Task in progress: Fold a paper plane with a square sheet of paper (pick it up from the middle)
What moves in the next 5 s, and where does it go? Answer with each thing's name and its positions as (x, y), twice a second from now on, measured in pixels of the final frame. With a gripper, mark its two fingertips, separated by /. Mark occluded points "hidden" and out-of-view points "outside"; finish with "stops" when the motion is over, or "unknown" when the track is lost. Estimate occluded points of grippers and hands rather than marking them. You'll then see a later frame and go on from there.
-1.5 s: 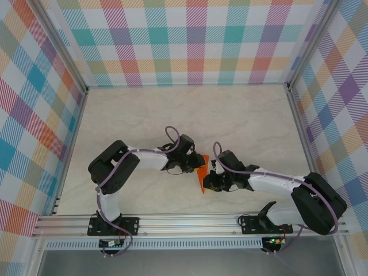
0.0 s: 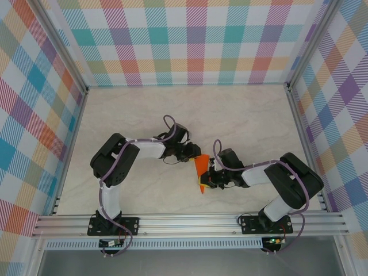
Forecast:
orange folded paper plane: (202, 169) (201, 168) (201, 167) (200, 168) (200, 168) (198, 169) (197, 170) (197, 171) (196, 171) (195, 168) (195, 164)
robot's left gripper: (196, 156)/(200, 154) (195, 148)/(199, 146) (184, 143)/(191, 139) (184, 158)/(197, 155) (190, 165)/(196, 164) (187, 169)/(188, 169) (187, 169)/(189, 169) (187, 169)/(189, 169) (187, 169)/(189, 168) (180, 165)/(184, 164) (149, 163)/(155, 160)
robot's right gripper: (199, 184)/(199, 184) (199, 185)/(199, 185) (196, 181)/(199, 182) (217, 171)/(224, 174) (209, 170)/(217, 175) (200, 171)/(207, 175) (199, 171)/(207, 174) (195, 172)/(203, 175) (194, 178)/(201, 179) (198, 173)/(198, 173) (194, 163)/(196, 163)

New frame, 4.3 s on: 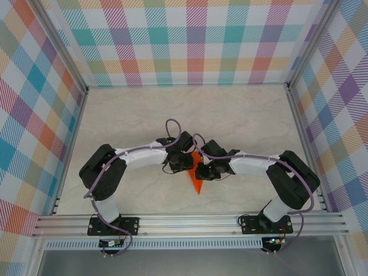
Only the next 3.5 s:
orange folded paper plane: (195, 170) (195, 166) (195, 161) (194, 156) stops
robot's left gripper: (187, 168)/(189, 167) (158, 159)/(164, 156) (143, 165)/(150, 160) (132, 164)/(142, 158) (97, 152)/(113, 143) (107, 144)/(125, 139) (113, 138)/(132, 135) (113, 138)/(132, 134)
robot's right gripper: (196, 178)/(198, 178) (195, 161)/(196, 161) (194, 165)/(197, 164) (191, 152)/(204, 151) (242, 138)/(262, 139) (238, 139)/(256, 137) (243, 132)/(262, 132) (246, 131)/(265, 132)

